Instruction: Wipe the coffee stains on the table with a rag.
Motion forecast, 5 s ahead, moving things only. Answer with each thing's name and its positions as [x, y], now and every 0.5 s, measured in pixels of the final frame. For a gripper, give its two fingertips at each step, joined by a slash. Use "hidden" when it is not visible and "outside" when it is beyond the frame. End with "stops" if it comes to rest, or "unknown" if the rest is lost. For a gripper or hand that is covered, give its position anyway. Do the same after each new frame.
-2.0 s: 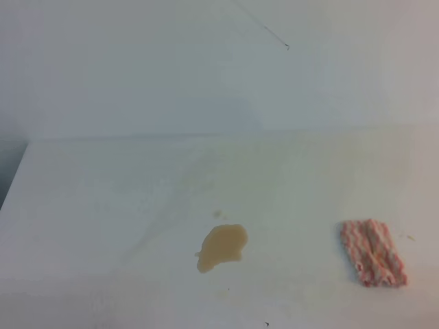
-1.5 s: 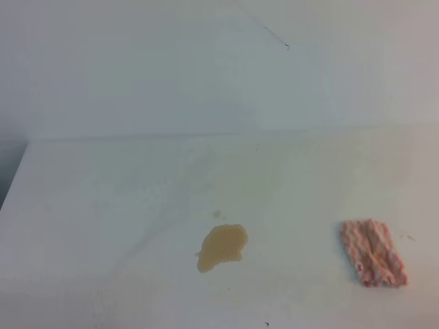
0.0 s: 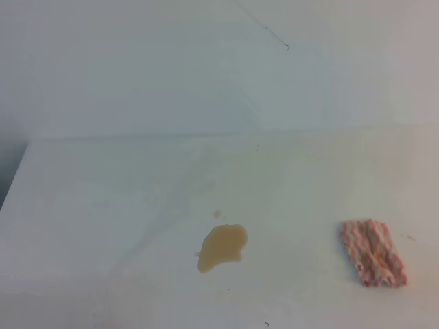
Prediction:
pink and white striped rag: [373, 254] [373, 254] [373, 254] [373, 254] [373, 254] [373, 254] [373, 254] [374, 256] [344, 241] [256, 260] [203, 264]
robot's right gripper: outside outside outside outside outside [388, 216]/[430, 208] [353, 242]/[415, 229] [368, 253]/[390, 247] [337, 232]/[340, 231] [225, 240]/[228, 237] [198, 262]/[201, 259]

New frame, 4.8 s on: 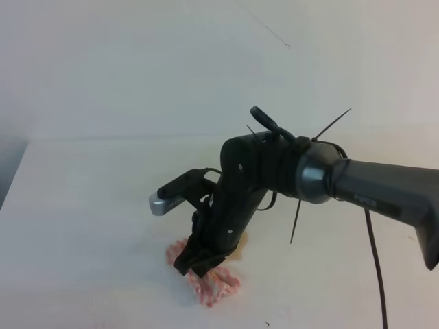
pink and white striped rag: [204, 271] [202, 254] [225, 223] [248, 193] [238, 197] [220, 210] [202, 223] [253, 211] [305, 198] [322, 197] [313, 202]
robot's right gripper: [198, 259]/[201, 257] [210, 253]/[212, 250] [222, 221]/[225, 218] [243, 180]/[246, 178] [240, 217]/[242, 215] [223, 221]/[226, 219] [203, 218]/[206, 216] [232, 241]/[235, 239] [297, 203]/[301, 202] [330, 182]/[336, 180] [312, 162]/[349, 154]

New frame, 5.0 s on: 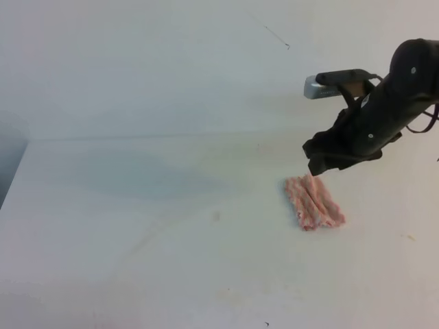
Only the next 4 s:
robot's right gripper: [312, 162]/[349, 154] [337, 122]/[350, 119] outside outside outside outside outside outside outside

